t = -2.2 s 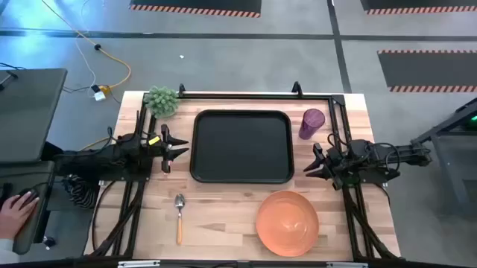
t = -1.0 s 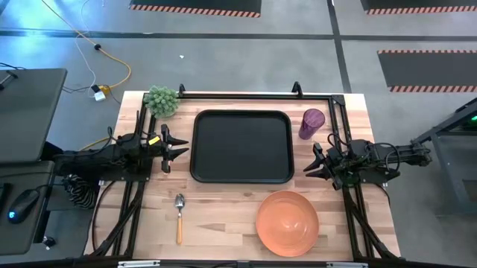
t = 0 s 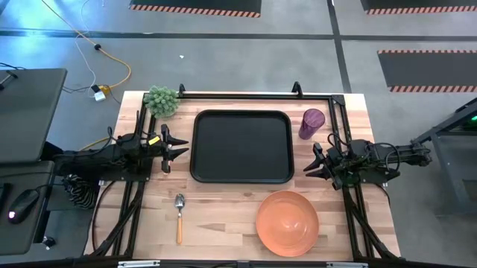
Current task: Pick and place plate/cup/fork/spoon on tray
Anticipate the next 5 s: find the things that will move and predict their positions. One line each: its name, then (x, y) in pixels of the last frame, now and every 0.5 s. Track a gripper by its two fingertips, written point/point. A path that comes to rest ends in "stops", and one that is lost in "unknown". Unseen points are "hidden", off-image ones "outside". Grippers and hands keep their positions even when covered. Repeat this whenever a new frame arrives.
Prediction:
robot's left gripper: (189, 143)/(189, 148) (189, 143)/(189, 148) (188, 143)/(189, 148) (189, 143)/(189, 148) (189, 143)/(189, 148) (189, 143)/(189, 148) (188, 143)/(189, 148) (188, 143)/(189, 148) (188, 143)/(189, 148) (183, 132)/(183, 138) (180, 121)/(182, 127)

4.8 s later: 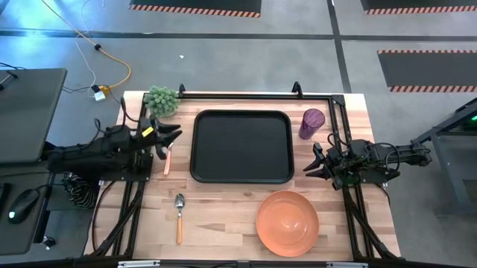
robot's left gripper: (181, 126)/(182, 131) (178, 120)/(182, 125) (172, 134)/(178, 136) (175, 141)/(181, 143) (172, 146)/(179, 147) (171, 148)/(177, 150) (165, 150)/(172, 152) (161, 152)/(168, 153) (164, 154)/(171, 155) stops

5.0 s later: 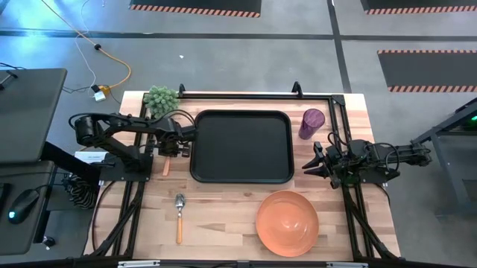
fork with pink handle: (168, 155) (176, 151) (194, 144) (207, 139) (208, 144) (208, 147) stops
robot's left gripper: (167, 156)/(169, 156) (175, 152)/(176, 152) (194, 144)/(196, 144) (207, 140)/(209, 139) (208, 143)/(210, 143) (207, 147)/(209, 147) stops

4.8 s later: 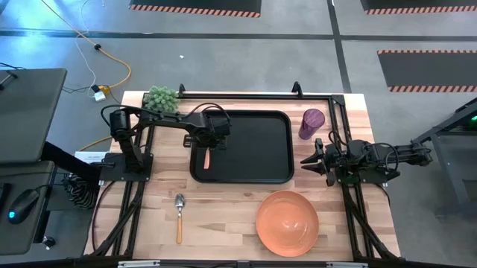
robot's left gripper: (207, 148)/(210, 148) (207, 149)/(210, 149) (207, 149)/(210, 149) (207, 148)/(210, 148) (207, 147)/(210, 147) (207, 146)/(210, 146) (207, 147)/(210, 147) (205, 147)/(210, 147) (204, 149)/(210, 150) (195, 183)/(201, 184) (178, 210)/(184, 210)

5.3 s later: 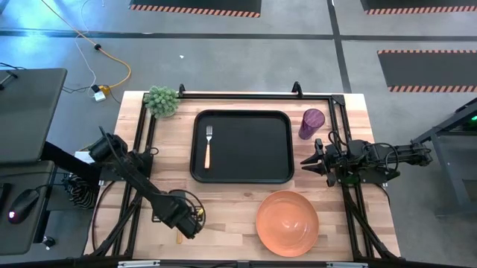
spoon with orange handle: (180, 218) (180, 218) (181, 217) (186, 213) (198, 195) (207, 171) (215, 152) (217, 141) stops
robot's left gripper: (178, 217)/(185, 217) (177, 218)/(183, 218) (180, 218)/(182, 218) (184, 214)/(186, 214) (197, 195)/(199, 195) (206, 170)/(208, 170) (214, 151)/(216, 151) (216, 139)/(218, 140) stops

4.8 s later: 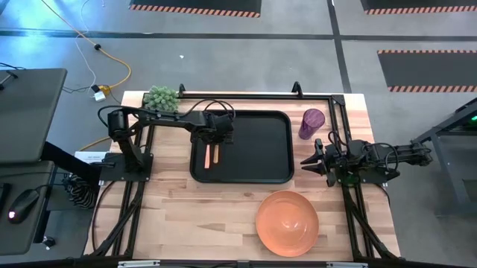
robot's left gripper: (217, 141)/(218, 141) (218, 141)/(219, 141) (218, 144)/(219, 144) (217, 144)/(220, 144) (217, 143)/(220, 144) (226, 148)/(229, 149) (241, 166)/(243, 168) (240, 179)/(242, 182) stops

